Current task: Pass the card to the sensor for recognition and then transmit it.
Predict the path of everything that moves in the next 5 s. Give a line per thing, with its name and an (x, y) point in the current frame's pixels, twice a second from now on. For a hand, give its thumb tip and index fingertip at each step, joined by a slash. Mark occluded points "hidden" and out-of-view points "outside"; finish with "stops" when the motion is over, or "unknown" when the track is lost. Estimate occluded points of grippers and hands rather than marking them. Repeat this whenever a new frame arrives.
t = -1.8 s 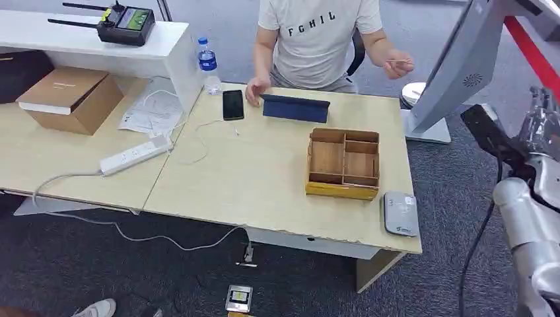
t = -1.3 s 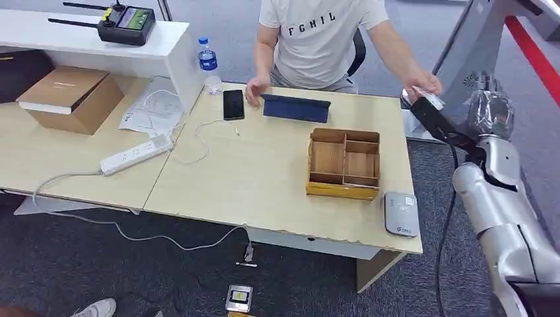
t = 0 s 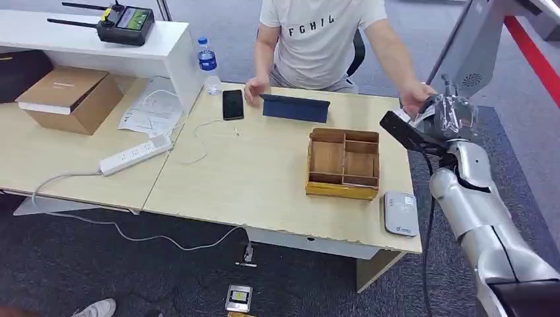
white card: (423, 116) (416, 127) (423, 152) (430, 175) (429, 194) (420, 205) (408, 207) (397, 209) (401, 206) (416, 200) (408, 215)
robot hand: (424, 119)/(429, 104) (417, 130)/(414, 117) (424, 156)/(419, 145) (430, 179)/(427, 168) (429, 199)/(427, 188) (420, 210)/(418, 198) (408, 212)/(405, 200) (396, 215)/(393, 202) (401, 211)/(396, 199) (417, 205)/(411, 194) (409, 219)/(404, 208)
human hand on the left: (264, 89)/(255, 104) (271, 83)/(261, 87) (284, 85)/(280, 90) (284, 85)/(279, 91) (283, 83)/(279, 92) (284, 84)/(280, 92) (284, 85)/(280, 93) (284, 87)/(281, 93) (286, 86)/(283, 94) (288, 84)/(285, 94) (292, 87)/(284, 93)
human hand on the right: (414, 112)/(429, 109) (333, 67)/(333, 74) (317, 69)/(312, 78) (318, 67)/(313, 77) (318, 65)/(312, 75) (317, 67)/(312, 76) stops

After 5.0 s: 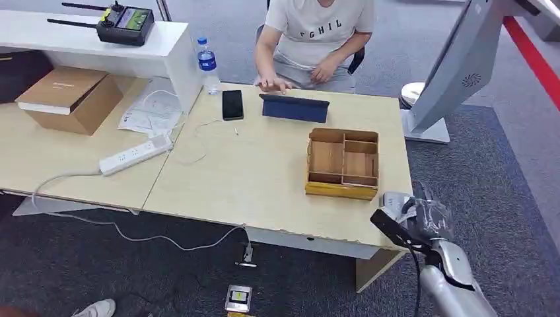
white card: (408, 215) (407, 217) (406, 220) (424, 187) (453, 127) (440, 90) (395, 79) (377, 82) (360, 81) (353, 102) (352, 105)
robot hand: (409, 219)/(404, 208) (408, 221)/(403, 212) (407, 224)/(401, 215) (424, 192)/(417, 183) (452, 134)/(444, 123) (439, 97)/(431, 87) (395, 87)/(388, 76) (376, 97)/(372, 79) (358, 107)/(363, 74) (340, 110)/(360, 60) (347, 116)/(362, 65)
human hand on the left: (292, 87)/(284, 93) (288, 85)/(280, 91) (283, 82)/(276, 90) (281, 81)/(274, 89) (281, 80)/(274, 88) (278, 78)/(270, 86) (277, 78)/(267, 85) (276, 77)/(266, 84) (276, 77)/(266, 84) (275, 75)/(264, 81) (275, 74)/(264, 80)
human hand on the right: (316, 70)/(311, 80) (316, 71)/(311, 80) (317, 72)/(311, 81) (316, 71)/(311, 81) (330, 62)/(326, 73) (356, 56)/(348, 63) (375, 67)/(360, 64) (372, 78)/(358, 73) (363, 80)/(352, 72) (360, 95)/(353, 95) (357, 98)/(348, 99)

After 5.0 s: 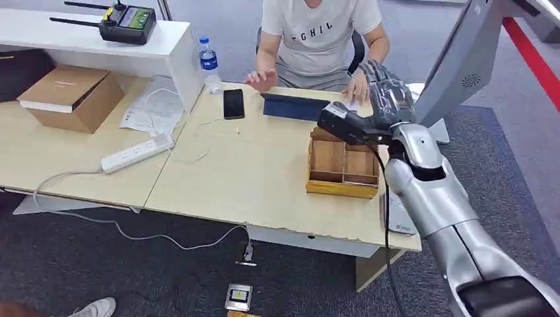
robot hand: (347, 116)/(362, 65) (389, 173)/(401, 119) (404, 210)/(411, 137) (390, 214)/(402, 146) (352, 216)/(362, 158) (337, 211)/(344, 158) (334, 206)/(339, 157) (345, 210)/(352, 164) (344, 210)/(350, 166) (343, 209)/(350, 165) (350, 202)/(357, 161)
human hand on the left: (275, 74)/(264, 80) (272, 74)/(262, 79) (272, 74)/(262, 80) (273, 74)/(263, 80) (274, 74)/(264, 81) (274, 74)/(264, 81) (274, 75)/(266, 81) (278, 78)/(273, 86) (282, 84)/(281, 92) stops
human hand on the right: (357, 98)/(348, 99) outside outside outside outside outside outside outside (337, 28)/(333, 35) (324, 34)/(320, 41) (313, 40)/(308, 46)

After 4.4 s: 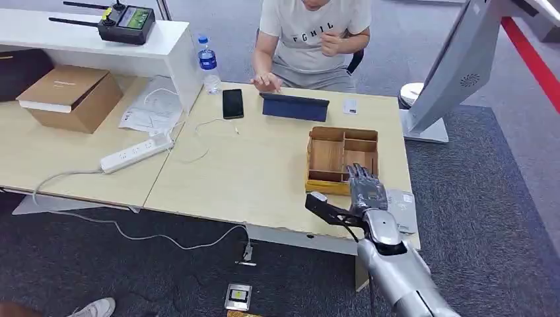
robot hand: (342, 210)/(348, 166) (349, 204)/(356, 162) (356, 197)/(364, 157) (359, 194)/(368, 155) (362, 194)/(371, 155) (363, 193)/(371, 159) (363, 192)/(369, 175) (362, 193)/(367, 180) (362, 193)/(366, 180) (362, 193)/(366, 181) (369, 180)/(370, 166)
human hand on the left: (282, 82)/(279, 91) (282, 84)/(279, 92) (283, 85)/(279, 93) (282, 83)/(277, 89) (285, 84)/(281, 91) (289, 84)/(286, 94) (290, 85)/(284, 92) (284, 78)/(279, 85) (280, 76)/(272, 83) (276, 76)/(266, 82) (275, 77)/(265, 83)
human hand on the right: (326, 33)/(322, 40) (315, 39)/(310, 45) (304, 44)/(299, 50) (300, 46)/(294, 52) (299, 47)/(293, 52) (299, 47)/(292, 53) stops

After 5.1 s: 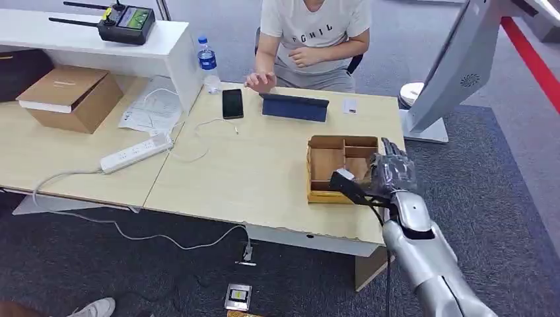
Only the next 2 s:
brown card: (370, 173) (376, 143) (381, 112) (382, 105) (379, 106)
robot hand: (370, 177)/(371, 163) (377, 146)/(378, 132) (384, 116)/(385, 101) (384, 108)/(384, 92) (382, 110)/(382, 93)
human hand on the right: (296, 49)/(289, 54) (320, 57)/(311, 52) (345, 66)/(333, 49) (375, 86)/(361, 85) (382, 94)/(372, 97)

